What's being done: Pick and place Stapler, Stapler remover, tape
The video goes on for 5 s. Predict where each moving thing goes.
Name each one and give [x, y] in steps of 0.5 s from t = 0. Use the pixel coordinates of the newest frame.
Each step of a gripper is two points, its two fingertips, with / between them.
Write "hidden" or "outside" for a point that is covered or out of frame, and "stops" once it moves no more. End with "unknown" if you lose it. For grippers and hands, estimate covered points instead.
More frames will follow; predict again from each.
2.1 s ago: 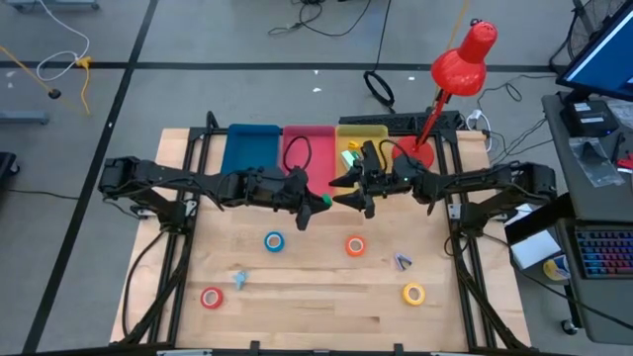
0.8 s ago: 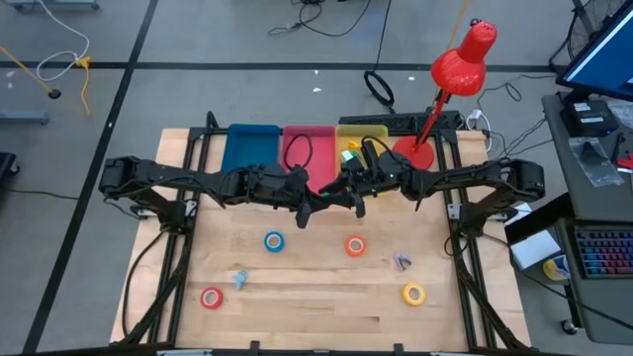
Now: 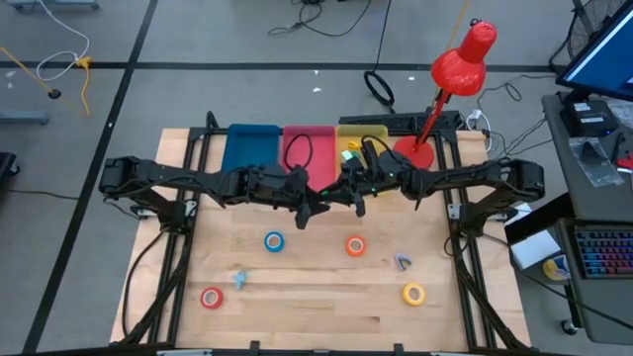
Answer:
green staple remover: [324, 195] hidden hidden hidden hidden hidden [367, 175] stops
robot's left gripper: [328, 199]/[330, 208] [319, 199]/[325, 213] [312, 191]/[320, 205] [311, 187]/[320, 201] [311, 188]/[319, 202] [311, 190]/[320, 205] [310, 202]/[317, 218] [309, 208]/[317, 224] [305, 212]/[313, 228] [272, 247]/[279, 260] [226, 276]/[243, 282]
robot's right gripper: [320, 195]/[320, 192] [326, 176]/[326, 174] [353, 160]/[355, 157] [359, 164]/[361, 162] [359, 166]/[364, 161] [358, 165]/[365, 158] [365, 182]/[369, 176] [383, 202]/[386, 196] [392, 198]/[394, 193] [397, 197]/[398, 192] [397, 193]/[399, 188]

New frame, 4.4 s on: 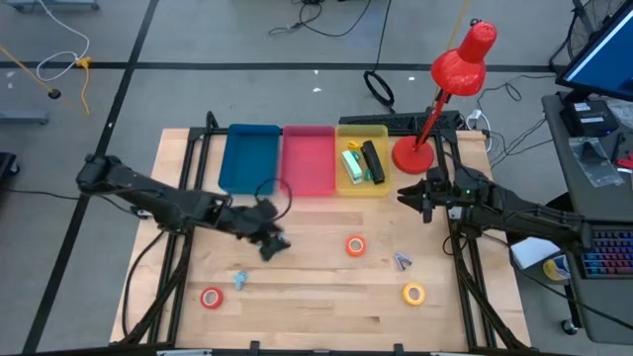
red tape roll: [212, 298] [212, 298] [212, 298] [212, 298] hidden hidden hidden [231, 312] [263, 277] [294, 242] [305, 229]
robot's left gripper: [284, 233]/[291, 247] [234, 270]/[248, 278] [208, 292]/[224, 301] [201, 292]/[216, 302] [197, 290]/[212, 300] [196, 290]/[209, 301] [202, 303]/[204, 304] [227, 309]/[229, 310] [280, 272]/[282, 272] [307, 236]/[308, 235] [309, 232]/[309, 232]
robot's right gripper: [396, 198]/[398, 192] [397, 193]/[399, 188] [397, 193]/[399, 188] [397, 193]/[399, 188] [397, 193]/[399, 188] [397, 193]/[399, 188] [397, 192]/[399, 187] [396, 189]/[398, 185] [390, 202]/[386, 195] [365, 217]/[363, 205] [324, 224]/[324, 206]

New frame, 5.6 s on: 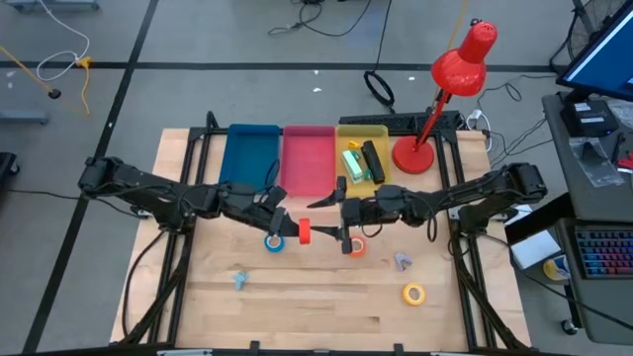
red tape roll: [305, 230] [305, 227] [306, 228] [307, 224] [311, 185] [318, 148] [304, 150] [299, 153] [299, 158] [308, 165] [315, 172]
robot's left gripper: [309, 234]/[309, 233] [310, 231]/[310, 230] [308, 233]/[309, 232] [305, 229]/[306, 232] [280, 216]/[284, 220] [266, 195]/[271, 200] [258, 185]/[263, 190] stops
robot's right gripper: [309, 225]/[308, 206] [307, 222]/[307, 205] [301, 220]/[301, 210] [303, 215]/[303, 213] [310, 177]/[310, 175] [318, 141]/[319, 139] [297, 146]/[298, 144] [304, 151]/[305, 150] [298, 156]/[299, 155] [317, 167]/[318, 165] [321, 169]/[323, 167]

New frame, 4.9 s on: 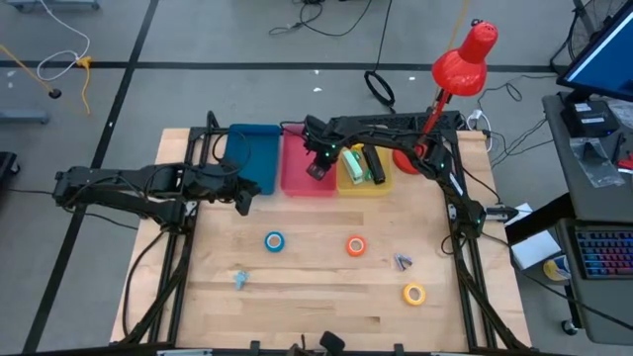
blue tape roll: [274, 241] [274, 241] [274, 241] [274, 241] [274, 241] [274, 241] [274, 241] [274, 241] [278, 240] [295, 196] [307, 143]
robot's left gripper: [258, 184]/[262, 189] [258, 184]/[263, 189] [259, 188]/[263, 194] [269, 218]/[272, 226] [268, 231]/[273, 237] [266, 231]/[272, 236] [266, 230]/[272, 234] [265, 235]/[271, 240] [267, 237]/[269, 238] [306, 194]/[307, 195] [296, 128]/[298, 129]
robot's right gripper: [320, 168]/[322, 166] [320, 171]/[322, 167] [320, 171]/[323, 166] [328, 187]/[329, 180] [351, 181]/[352, 176] [357, 182]/[358, 177] stops

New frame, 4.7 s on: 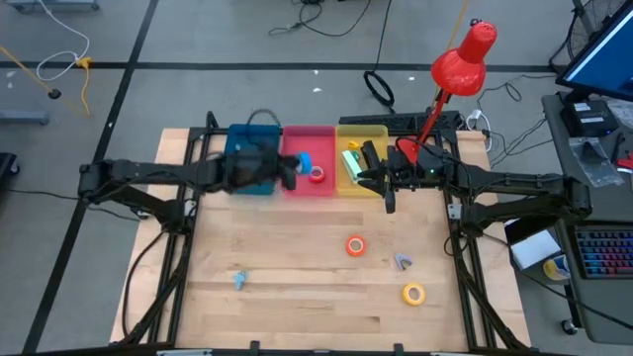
blue tape roll: [304, 163] [309, 125] [301, 141] [298, 142] stops
robot's left gripper: [301, 156]/[302, 158] [300, 118]/[302, 120] [295, 139]/[297, 140] [291, 135]/[293, 137] [290, 134]/[295, 139] [289, 124]/[297, 130] [307, 150]/[312, 159] [303, 183]/[309, 191] [291, 191]/[298, 198] stops
robot's right gripper: [357, 181]/[358, 176] [357, 181]/[358, 176] [357, 178]/[358, 172] [357, 178]/[358, 172] [357, 178]/[358, 172] [357, 181]/[358, 175] [361, 222]/[360, 216] [368, 239]/[368, 233] [363, 241]/[363, 236] [355, 236]/[356, 226] [358, 241]/[359, 230]

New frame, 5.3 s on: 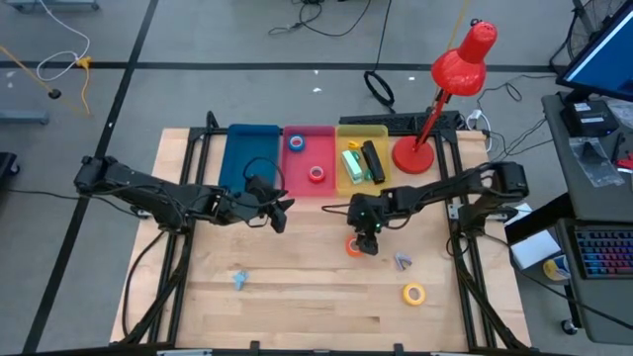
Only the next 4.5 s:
orange tape roll: [355, 245] [355, 245] [357, 243] [357, 242] [356, 241] [353, 233] [335, 195] [316, 156] [317, 149] [322, 151]
robot's right gripper: [355, 244]/[356, 233] [355, 244]/[356, 236] [342, 222]/[342, 222] [356, 230]/[356, 223] [357, 242]/[359, 229] [358, 233]/[359, 229] [339, 203]/[339, 201] [315, 142]/[315, 140] [315, 145]/[315, 143] [319, 147]/[320, 145]

